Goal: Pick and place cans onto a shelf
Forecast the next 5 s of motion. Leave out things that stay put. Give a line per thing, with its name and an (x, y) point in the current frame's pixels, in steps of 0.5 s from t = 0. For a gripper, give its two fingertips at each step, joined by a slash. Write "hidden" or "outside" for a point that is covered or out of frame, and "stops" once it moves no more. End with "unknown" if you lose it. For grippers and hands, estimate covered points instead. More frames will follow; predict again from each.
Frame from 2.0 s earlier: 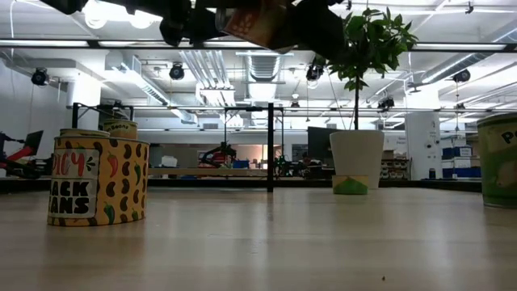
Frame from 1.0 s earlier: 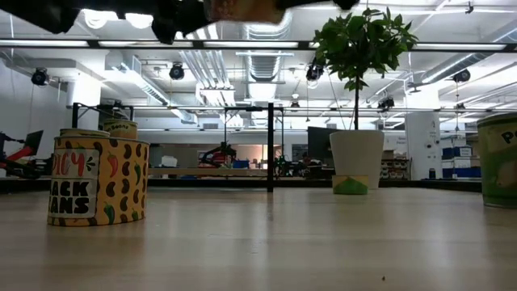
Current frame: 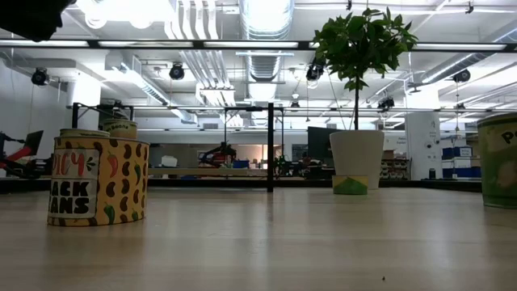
orange corn can: hidden hidden hidden hidden hidden hidden (226, 1) (199, 36) (194, 98) (198, 124) (197, 140)
robot's right gripper: outside outside outside outside outside outside outside (198, 21)/(211, 30) (191, 85)/(206, 86) (196, 111)/(211, 112) (194, 122)/(210, 123)

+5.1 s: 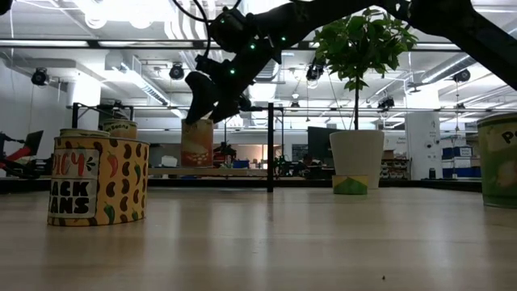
orange corn can: (197, 143) (197, 143) (197, 143) (197, 143) (197, 143) (197, 143) (187, 144) (172, 146) (164, 147) (157, 148) (152, 148)
robot's left gripper: outside outside outside (180, 34)/(181, 29) (201, 101)/(201, 101) (205, 119)/(205, 119) (200, 127)/(200, 127) (180, 128)/(180, 128) (161, 128)/(161, 128) (166, 123)/(166, 123) (161, 129)/(161, 129)
robot's right gripper: (193, 122)/(210, 123) (197, 104)/(214, 106) (217, 34)/(224, 38) (285, 5)/(284, 7) (308, 12)/(308, 12) (310, 17)/(310, 17) (310, 18)/(310, 18) (310, 20)/(310, 20) (311, 22)/(311, 22) stops

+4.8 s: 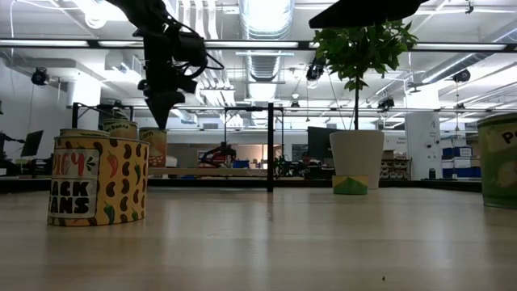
orange corn can: (153, 148) (151, 148) (151, 148) (148, 148) (143, 148) (138, 147) stops
robot's left gripper: (162, 129)/(162, 129) (159, 122)/(159, 122) (155, 126)/(155, 126) (148, 132)/(148, 132) (140, 132)/(140, 132) (135, 129)/(135, 129) (137, 130)/(137, 130) (136, 129)/(136, 129) (141, 105)/(141, 105) (184, 42)/(184, 42) (174, 17)/(174, 17)
robot's right gripper: (312, 25)/(312, 25) (313, 25)/(313, 25) (313, 25)/(313, 25) (313, 25)/(313, 25) (313, 25)/(313, 25) (313, 25)/(313, 25) (313, 25)/(313, 25) (313, 25)/(313, 25) (313, 25)/(313, 25) (313, 26)/(313, 26) (331, 32)/(331, 32)

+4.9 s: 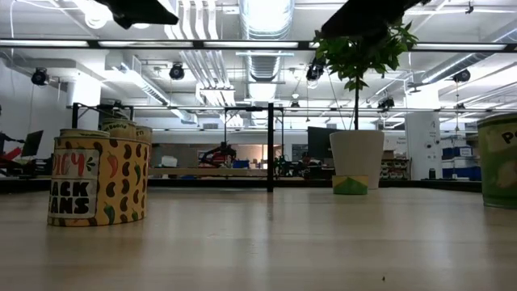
green pears can: (511, 160) (511, 160) (511, 160) (511, 160) (511, 160) (507, 161) (481, 124) (363, 107) (245, 90) (214, 109) (207, 133)
robot's left gripper: (176, 20)/(176, 20) (175, 20)/(175, 20) (176, 24)/(176, 24) (176, 25)/(176, 25) (176, 26)/(176, 26) (177, 26)/(177, 26) (177, 21)/(177, 21) (170, 3)/(170, 3) outside outside outside
robot's right gripper: (325, 33)/(325, 33) (414, 61)/(414, 61) (495, 64)/(496, 65) (513, 91)/outside outside outside (486, 106)/(491, 113) (349, 58)/(358, 73) (239, 70)/(249, 76) (210, 110)/(221, 109) (208, 129)/(220, 125)

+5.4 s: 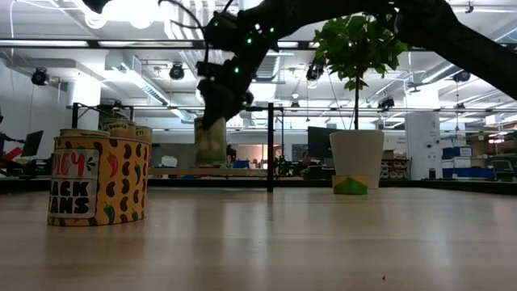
green pears can: (210, 141) (207, 121) (190, 143) (188, 144) stops
robot's left gripper: outside outside outside outside (171, 3)/(171, 3) (182, 36)/(182, 36) (180, 78)/(180, 78) (201, 91)/(201, 91) (193, 112)/(193, 112) (193, 128)/(193, 128) (188, 129)/(188, 129)
robot's right gripper: (210, 126)/(222, 123) (203, 91)/(216, 92) (187, 133)/(203, 131) (186, 124)/(203, 122) (201, 63)/(214, 68) (232, 36)/(240, 44) (282, 3)/(284, 10) outside/(304, 4) (320, 3)/(317, 9) (326, 11)/(325, 11) (326, 12)/(325, 12)

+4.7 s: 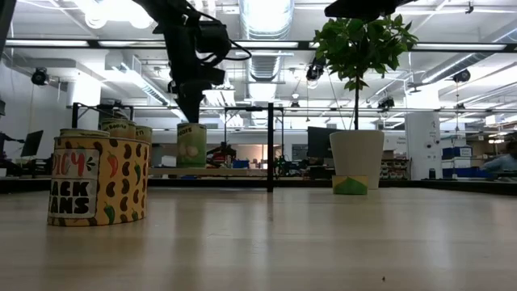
green pears can: (191, 145) (183, 147) (177, 148) (174, 148) (171, 148) (168, 149) (168, 149) (166, 149) (162, 149) stops
robot's left gripper: (195, 128)/(195, 128) (186, 130)/(186, 130) (180, 131)/(180, 131) (174, 130)/(174, 130) (171, 130)/(171, 130) (165, 129)/(165, 129) (171, 126)/(171, 126) (168, 132)/(168, 132) (161, 131)/(161, 131) (171, 123)/(171, 123) (181, 134)/(181, 134)

